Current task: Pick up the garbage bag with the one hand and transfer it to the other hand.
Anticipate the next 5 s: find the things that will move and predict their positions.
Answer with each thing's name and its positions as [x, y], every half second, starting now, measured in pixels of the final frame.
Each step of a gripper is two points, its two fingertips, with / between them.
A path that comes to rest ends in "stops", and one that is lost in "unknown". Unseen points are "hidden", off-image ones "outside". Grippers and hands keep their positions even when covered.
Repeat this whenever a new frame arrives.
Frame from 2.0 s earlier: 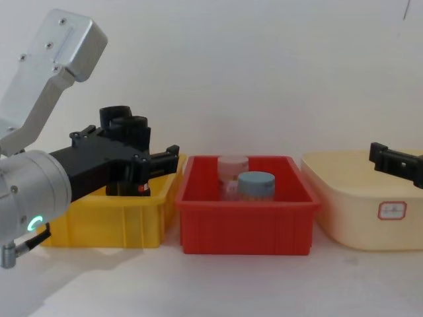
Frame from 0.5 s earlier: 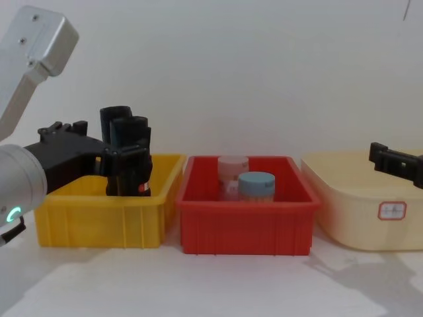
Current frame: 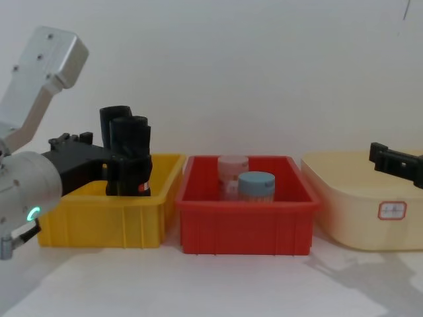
black garbage bag roll: [132, 176] [134, 169] [136, 161] [145, 138] [192, 98] [256, 85] [318, 91] [379, 96] [395, 100] [397, 103] [397, 103]
left gripper: [147, 166]/[89, 142] [151, 154]/[102, 136] [155, 142]/[114, 130] [165, 116]/[129, 107] [211, 75]/[176, 67] [278, 60]/[244, 54] [342, 63]/[310, 58] [407, 67]/[377, 62] [422, 72]/[395, 66] [422, 74]/[397, 68] [422, 75]/[398, 69]

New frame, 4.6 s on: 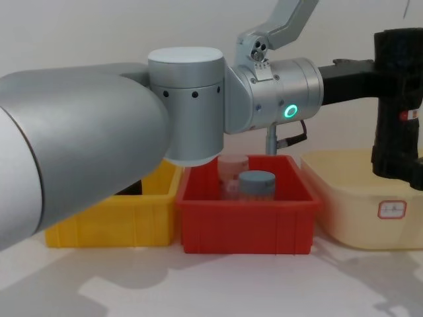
left gripper: [422, 75]/[398, 69] [422, 75]/[398, 69] [422, 75]/[399, 69] [422, 75]/[399, 69] [422, 77]/[393, 67] [422, 80]/[387, 67] [422, 80]/[385, 66] [419, 78]/[375, 64] [387, 66]/[327, 56] [306, 57]/[248, 51] [221, 50]/[162, 46]
right gripper: [375, 157]/[422, 140] [370, 150]/[419, 134] [366, 144]/[415, 129] [367, 146]/[401, 135] [367, 146]/[398, 137] outside outside outside outside outside [355, 138]/[405, 120]

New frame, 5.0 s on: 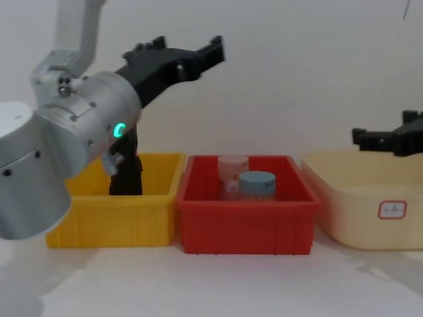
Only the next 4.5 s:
jar with blue lid: [256, 202] [256, 202] [256, 202] [256, 202] [256, 202] [257, 199] [259, 191] [262, 183] [297, 136] [362, 121]
left gripper: [221, 50]/[162, 46] [147, 38]/[83, 38] [98, 31]/[32, 33] [88, 29]/[22, 32] [78, 28]/[11, 32] [72, 27]/[5, 31] stops
right gripper: [355, 138]/[405, 120] [311, 150]/[359, 134] [279, 161]/[325, 145] [265, 168]/[309, 154] [251, 176]/[293, 162] [243, 178]/[281, 166] [245, 173]/[274, 162] [246, 167]/[266, 159] [283, 119]/[302, 113] [347, 105]/[364, 100]

